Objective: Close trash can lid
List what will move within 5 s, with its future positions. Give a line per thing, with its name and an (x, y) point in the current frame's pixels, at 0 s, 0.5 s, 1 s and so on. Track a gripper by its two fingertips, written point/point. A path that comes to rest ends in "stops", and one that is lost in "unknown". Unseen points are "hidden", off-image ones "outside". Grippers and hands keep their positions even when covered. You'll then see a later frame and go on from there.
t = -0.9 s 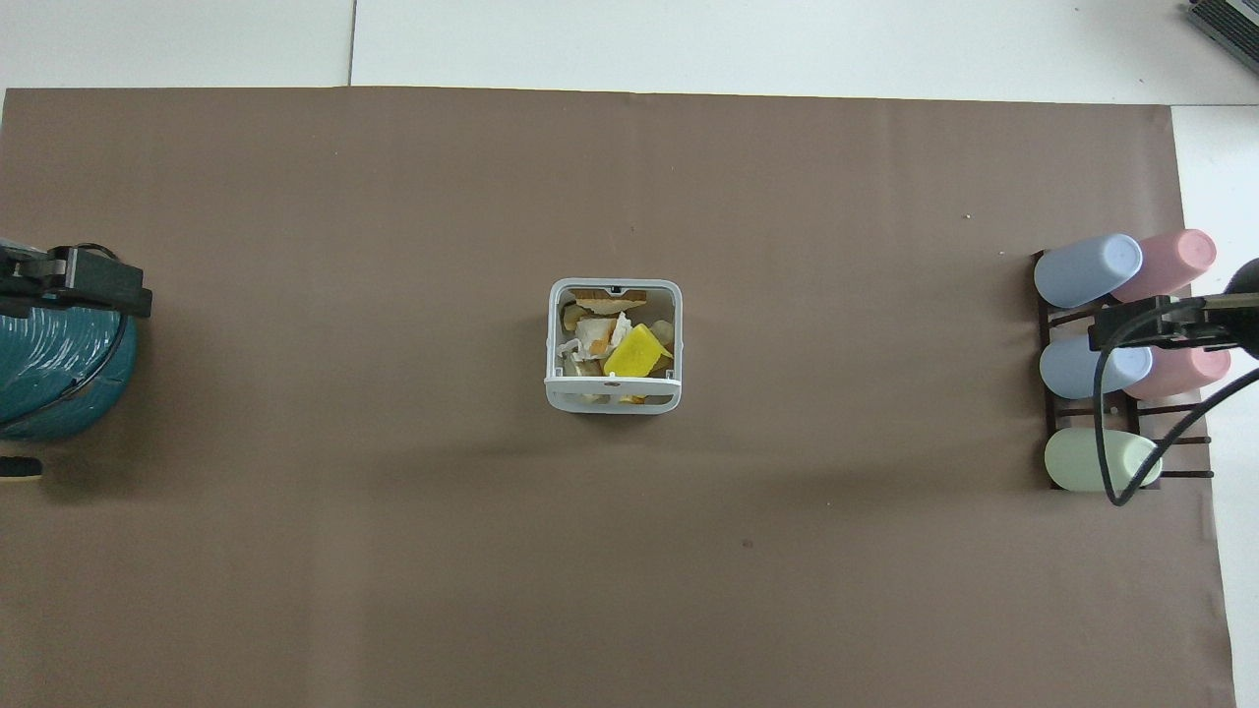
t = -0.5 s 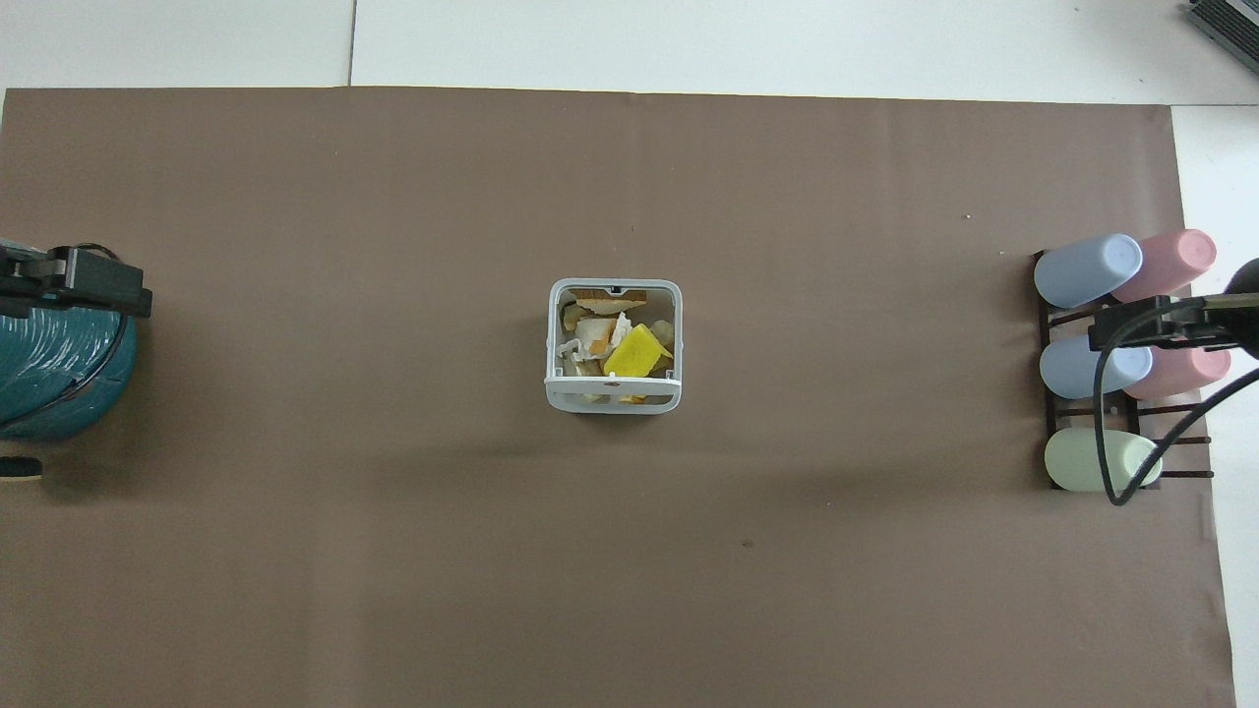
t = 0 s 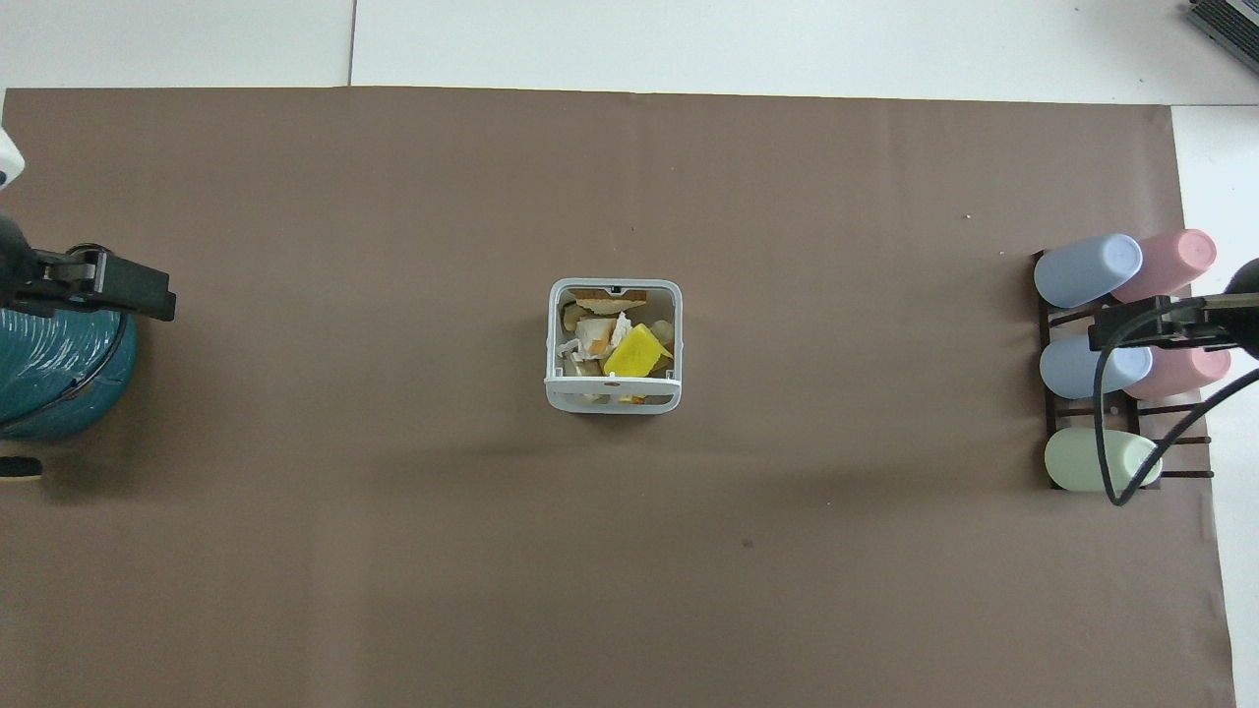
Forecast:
white trash can lid: (614, 389) (614, 389) (614, 389) (614, 388) (614, 376) (614, 355) stops
left gripper: (175, 297)/(173, 317) (400, 337)/(396, 365) (577, 416)/(573, 440) (643, 426)/(635, 448) (650, 390)/(643, 409) (645, 349)/(640, 369) (647, 328)/(643, 348) (649, 324)/(645, 344) (518, 322)/(516, 346) (341, 307)/(339, 333) (236, 307)/(234, 336)

